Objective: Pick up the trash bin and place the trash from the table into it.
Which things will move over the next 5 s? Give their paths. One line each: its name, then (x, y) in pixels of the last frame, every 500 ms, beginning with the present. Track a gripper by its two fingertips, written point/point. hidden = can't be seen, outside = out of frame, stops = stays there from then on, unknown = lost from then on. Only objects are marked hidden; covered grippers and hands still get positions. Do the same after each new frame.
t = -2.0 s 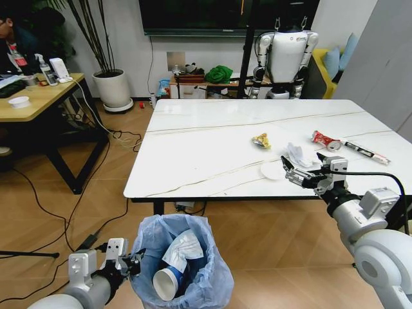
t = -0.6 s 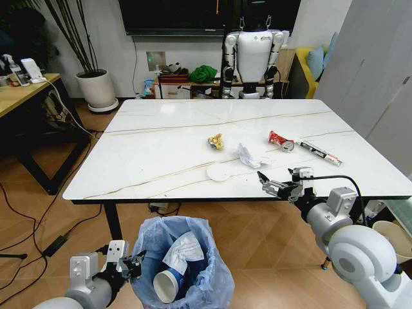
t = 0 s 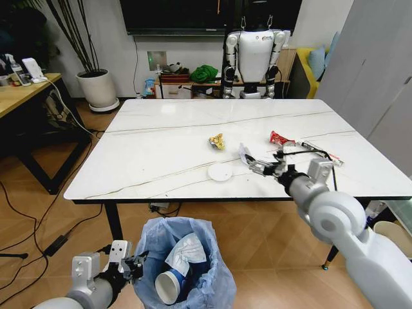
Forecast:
trash bin with blue liner: (184, 268) (183, 265) (185, 262) (186, 261) (186, 260) (186, 258) (185, 256) (184, 255) (183, 256) (182, 257) (182, 259)
white plastic cup lid: (220, 172) (220, 172) (220, 172) (220, 172) (222, 173) (212, 185) (193, 206) (174, 226) (173, 234) (177, 238) (180, 241)
robot's left gripper: (147, 253)/(147, 253) (146, 250)/(146, 250) (147, 247)/(148, 247) (148, 245)/(148, 245) (149, 244)/(149, 244) (150, 244)/(150, 244) (148, 242)/(148, 242) (145, 240)/(145, 240) (145, 241)/(145, 241) (144, 245)/(144, 245) (143, 244)/(143, 244)
robot's right gripper: (272, 155)/(248, 156) (250, 161)/(228, 162) (245, 164)/(222, 165) (239, 167)/(224, 168) (235, 171)/(227, 172) (233, 170)/(233, 170) (202, 162)/(202, 162) (178, 215)/(177, 215) (190, 210)/(176, 222) (238, 144)/(214, 150) (252, 149)/(231, 150)

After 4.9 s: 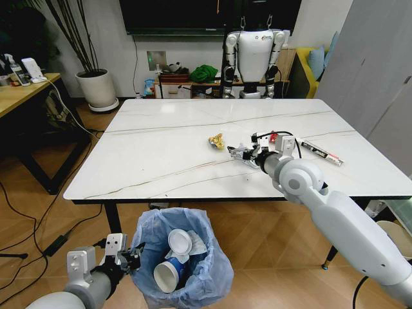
crumpled white tissue: (254, 156) (254, 156) (254, 155) (246, 151) (218, 166) (181, 214) (173, 259) (175, 269) stops
robot's right gripper: (251, 146)/(230, 147) (257, 153)/(241, 154) (253, 153)/(248, 153) (253, 142)/(253, 142) (222, 159)/(222, 159) (175, 218)/(174, 219) (167, 229)/(163, 235) (185, 178)/(166, 194) (224, 141)/(203, 144) (225, 135)/(205, 137) (217, 138)/(204, 139)

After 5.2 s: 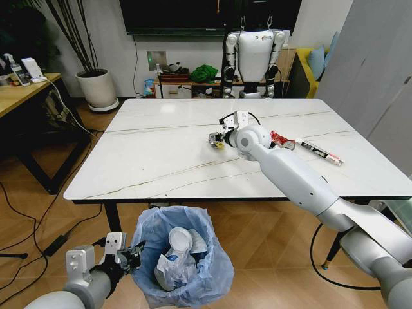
trash bin with blue liner: (182, 257) (182, 257) (182, 256) (182, 256) (183, 257) (185, 257) (184, 258) (182, 261) (181, 263) stops
white plastic cup lid: (180, 239) (180, 239) (180, 238) (180, 238) (181, 239) (184, 239) (182, 241) (180, 243) (179, 246) stops
crumpled white tissue: (176, 269) (176, 269) (176, 268) (175, 268) (177, 268) (179, 268) (178, 271) (175, 275) (174, 278) (174, 280) (173, 282)
yellow snack wrapper: (216, 142) (216, 141) (217, 138) (220, 131) (199, 140) (176, 200) (174, 237) (174, 251) (173, 253) stops
long black and white wrapper: (319, 152) (319, 152) (319, 152) (319, 152) (319, 152) (319, 152) (319, 152) (319, 152) (317, 152) (313, 152) (309, 152)
crushed red can: (282, 141) (282, 141) (282, 141) hidden (282, 141) (282, 141) (282, 141) (282, 141) (280, 141) (276, 141) (272, 142)
robot's left gripper: (144, 243)/(144, 243) (144, 242)/(144, 242) (144, 242)/(144, 242) (143, 242)/(143, 242) (145, 241)/(145, 241) (147, 242)/(147, 242) (147, 243)/(147, 243) (144, 246)/(144, 246) (144, 250)/(144, 250) stops
robot's right gripper: (224, 135)/(211, 135) (228, 139)/(217, 140) (222, 141)/(220, 141) (225, 134)/(225, 134) (210, 137)/(209, 137) (186, 192)/(186, 193) (184, 224)/(178, 232) (225, 163)/(203, 177) (282, 160)/(253, 167) (313, 152)/(282, 155) (312, 153)/(281, 155)

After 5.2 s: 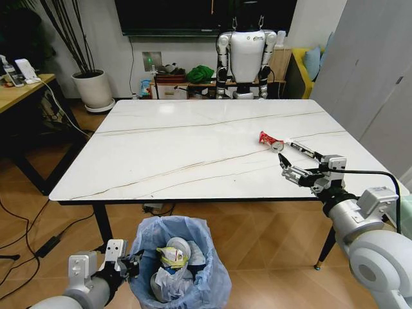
long black and white wrapper: (308, 152) (291, 152) (274, 153) (269, 153) (271, 153) (271, 153) (271, 153) (271, 149) (270, 145) (252, 143) (204, 188)
crushed red can: (271, 142) (255, 142) (238, 142) (233, 142) stops
robot's right gripper: (312, 153)/(282, 155) (310, 153)/(280, 156) (308, 154)/(279, 156) (292, 148)/(267, 151) (285, 140)/(265, 143) (286, 150)/(268, 152) (283, 153)/(268, 155) (282, 155)/(271, 156) (277, 150)/(276, 150) (264, 146)/(264, 146) (211, 185)/(211, 185)

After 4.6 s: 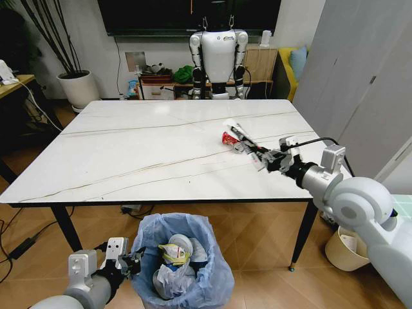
long black and white wrapper: (245, 145) (193, 198) (188, 224) (183, 250) (183, 258) (184, 259) (184, 259) (185, 259) (185, 259) stops
robot's right gripper: (253, 148)/(253, 148) (206, 197)/(206, 197) (190, 240)/(189, 241) (194, 231)/(182, 251) (224, 165)/(201, 179) (238, 135)/(217, 139) (254, 144)/(233, 144) (251, 143)/(230, 143) (249, 144)/(229, 143) (244, 144)/(231, 143) (242, 144)/(233, 144)

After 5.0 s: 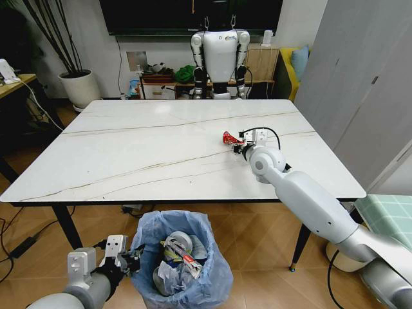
trash bin with blue liner: (182, 261) (182, 261) (180, 260) (180, 259) (183, 260) (182, 260) (182, 263) (180, 266) (178, 268) (177, 269) (175, 270)
white plastic cup lid: (180, 243) (180, 243) (179, 242) (178, 242) (181, 243) (182, 243) (181, 245) (180, 248) (178, 250) (176, 251) (174, 253)
crumpled white tissue: (175, 276) (175, 276) (174, 275) (174, 275) (176, 276) (177, 276) (175, 279) (174, 282) (172, 285) (170, 286) (169, 287)
yellow snack wrapper: (174, 252) (174, 252) (173, 251) (173, 251) (175, 252) (176, 252) (176, 255) (176, 259) (174, 261) (172, 262) (170, 263)
long black and white wrapper: (183, 256) (183, 256) (182, 255) (182, 256) (185, 257) (183, 259) (182, 263) (180, 266) (178, 268) (176, 269) (175, 271)
crushed red can: (234, 141) (235, 136) (206, 143) (177, 199) (170, 237) (165, 244) (163, 248) (160, 251) (158, 254) (157, 255) (155, 256)
robot's left gripper: (143, 246)/(144, 246) (143, 246)/(144, 246) (142, 245)/(142, 245) (141, 245)/(141, 245) (145, 244)/(145, 244) (145, 244)/(145, 244) (144, 246)/(145, 246) (143, 251)/(143, 251) (141, 253)/(141, 253) stops
robot's right gripper: (242, 144)/(233, 144) (243, 138)/(234, 138) (220, 143)/(210, 147) (189, 205)/(179, 216) (185, 223)/(175, 237) (198, 206)/(177, 232) (259, 144)/(232, 151) (310, 155)/(279, 157) (319, 170)/(287, 168) (321, 181)/(288, 178) (316, 188)/(283, 185)

